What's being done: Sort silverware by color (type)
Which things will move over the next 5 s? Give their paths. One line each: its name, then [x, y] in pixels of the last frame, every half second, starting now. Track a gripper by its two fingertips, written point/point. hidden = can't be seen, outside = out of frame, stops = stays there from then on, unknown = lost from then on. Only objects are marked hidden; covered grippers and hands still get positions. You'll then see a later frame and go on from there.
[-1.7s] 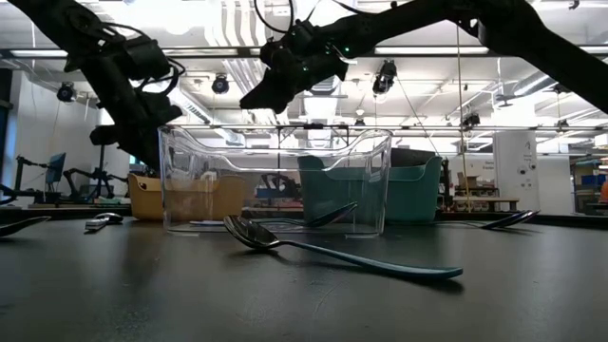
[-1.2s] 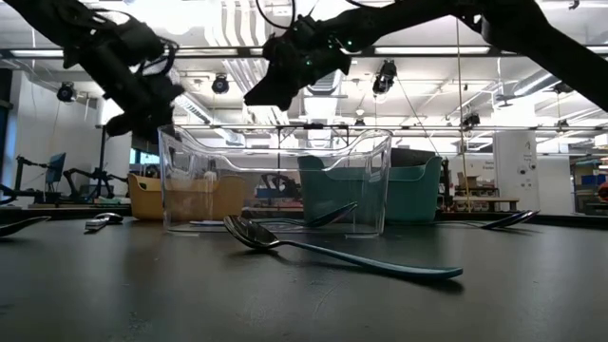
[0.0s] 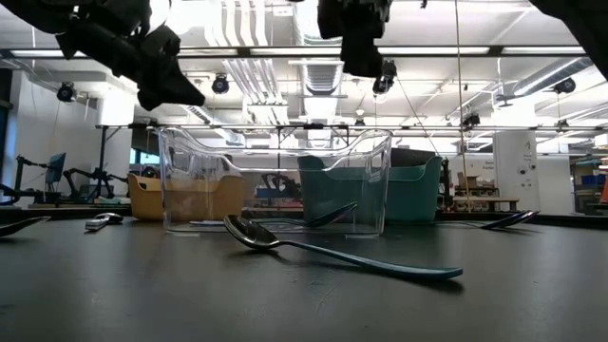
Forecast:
robot's right gripper: [344, 61]/[346, 70] [383, 82]/[385, 92] [430, 119]/[434, 124] [450, 162]/[454, 165] [461, 196]/[464, 196] [458, 202]/[461, 202] [459, 209]/[463, 209] [450, 211]/[454, 211] [457, 229]/[460, 228] [460, 236]/[462, 234] [461, 236]/[463, 235]

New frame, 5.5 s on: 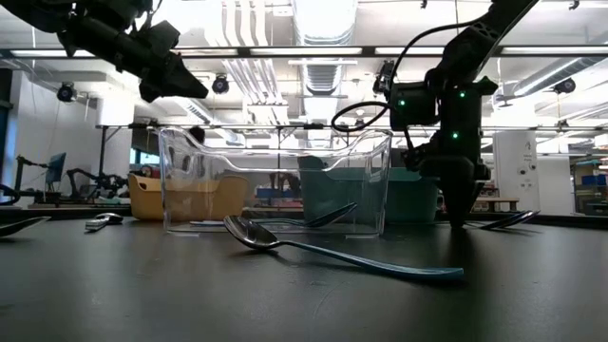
dark iridescent metal spoon: [469, 222] [468, 210] [467, 198] [465, 185] [424, 143] [384, 105] [355, 88] [332, 76] [305, 66] [292, 88] [277, 105]
robot's left gripper: [204, 95]/[205, 93] [204, 96]/[205, 93] [204, 96]/[205, 93] [204, 96]/[205, 93] [205, 92]/[206, 90] [213, 67]/[214, 65] [215, 45]/[216, 44] [215, 49]/[216, 48] [213, 47]/[214, 46] [195, 28]/[196, 27] [187, 26]/[188, 25]
robot's right gripper: [461, 236]/[463, 235] [463, 235]/[464, 235] [463, 228]/[463, 228] [455, 189]/[456, 190] [414, 141]/[414, 141] [375, 107]/[375, 107] [344, 88]/[345, 88] [331, 75]/[331, 76] [300, 66]/[300, 67] [285, 86]/[285, 86] [277, 106]/[277, 107]

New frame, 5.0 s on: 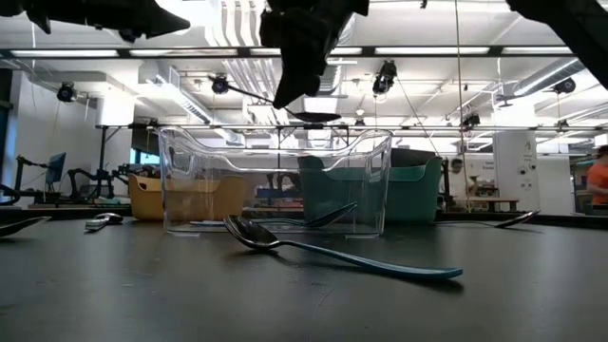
dark iridescent metal spoon: [277, 105] [260, 121] [275, 150] [277, 162] [276, 171] [276, 179] [274, 189] [274, 193] [274, 194] [274, 194] [274, 199]
robot's left gripper: [187, 26]/[188, 25] [187, 27]/[188, 26] [187, 29]/[188, 27] [186, 28]/[187, 27] [184, 28]/[186, 27] [182, 25]/[183, 24] [182, 25]/[183, 24] [181, 25]/[182, 24] [179, 23]/[180, 22] [175, 19]/[176, 18] [174, 19]/[175, 18]
robot's right gripper: [277, 106]/[277, 107] [261, 121]/[261, 122] [280, 151]/[280, 152] [286, 166]/[286, 166] [286, 174]/[286, 174] [284, 180]/[284, 180] [277, 190]/[277, 190] [277, 197]/[277, 197] stops

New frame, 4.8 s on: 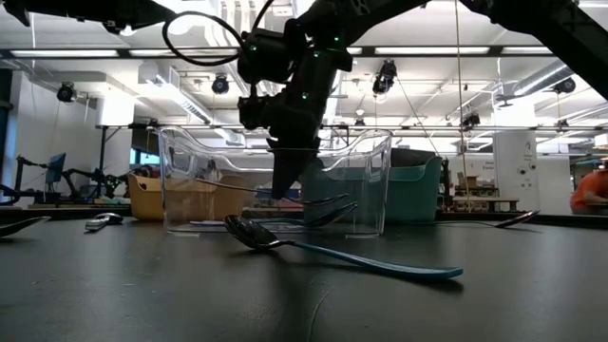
dark iridescent metal spoon: [274, 194] [274, 206] [274, 219] stops
robot's left gripper: [174, 19]/[175, 18] [174, 19]/[175, 18] [174, 18]/[176, 17] [174, 25]/[175, 22] [183, 33]/[183, 30] [197, 37]/[197, 33] [181, 56]/[181, 52] [143, 69]/[143, 64] outside outside outside
robot's right gripper: [276, 197]/[276, 197] [274, 196]/[276, 197] [267, 165]/[270, 168] [284, 116]/[282, 119] [311, 73]/[310, 75] [334, 62]/[334, 65] [333, 74]/[333, 77] [327, 68]/[327, 71] stops

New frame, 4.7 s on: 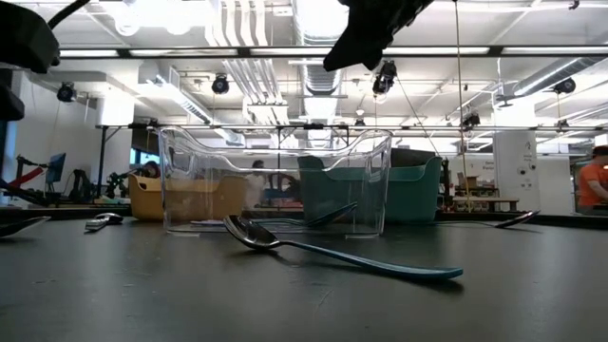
shiny metal spoon: [9, 229] [9, 229] [9, 229] [9, 229] [9, 229] [8, 229] [19, 208] [38, 173] [57, 138] [91, 102] [136, 65]
robot's left gripper: outside outside outside outside outside outside outside outside [47, 139]/[47, 139] [123, 76]/[123, 76] outside
robot's right gripper: [324, 66]/[324, 69] [324, 66]/[324, 69] [324, 66]/[324, 69] [324, 66]/[324, 69] [324, 66]/[324, 69] [324, 66]/[324, 69] [324, 66]/[324, 69] [324, 66]/[324, 69] [323, 61]/[323, 65] [312, 58]/[312, 61] [299, 53]/[299, 56]

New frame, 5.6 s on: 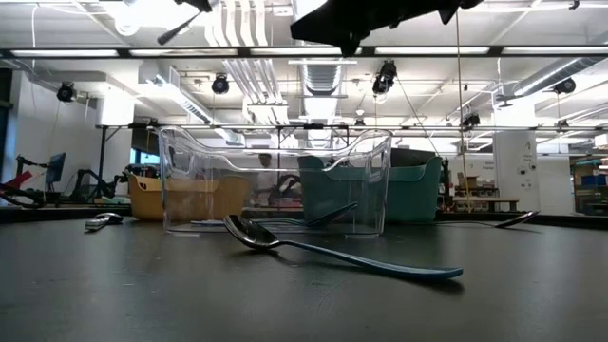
shiny metal spoon: [189, 21] [219, 40] [248, 60] [269, 74] [274, 75] [275, 73] [277, 76] [297, 90] [332, 112] [354, 135] [360, 145]
robot's left gripper: [206, 9]/[206, 9] [261, 44]/[261, 44] [256, 67]/[256, 67] [269, 77]/[269, 77] [277, 71]/[277, 71] [277, 70]/[278, 70] [275, 60]/[279, 65] [255, 44]/[260, 47] [240, 26]/[244, 28] [237, 34]/[241, 36] [237, 35]/[240, 38]
robot's right gripper: [290, 31]/[290, 35] [301, 54]/[304, 56] [301, 43]/[313, 55] [290, 35]/[303, 51] [295, 44]/[305, 55] [301, 51]/[301, 52] [303, 53]/[303, 53] [317, 70]/[317, 70] [346, 92]/[346, 92] [371, 116]/[371, 116] [370, 133]/[371, 133]

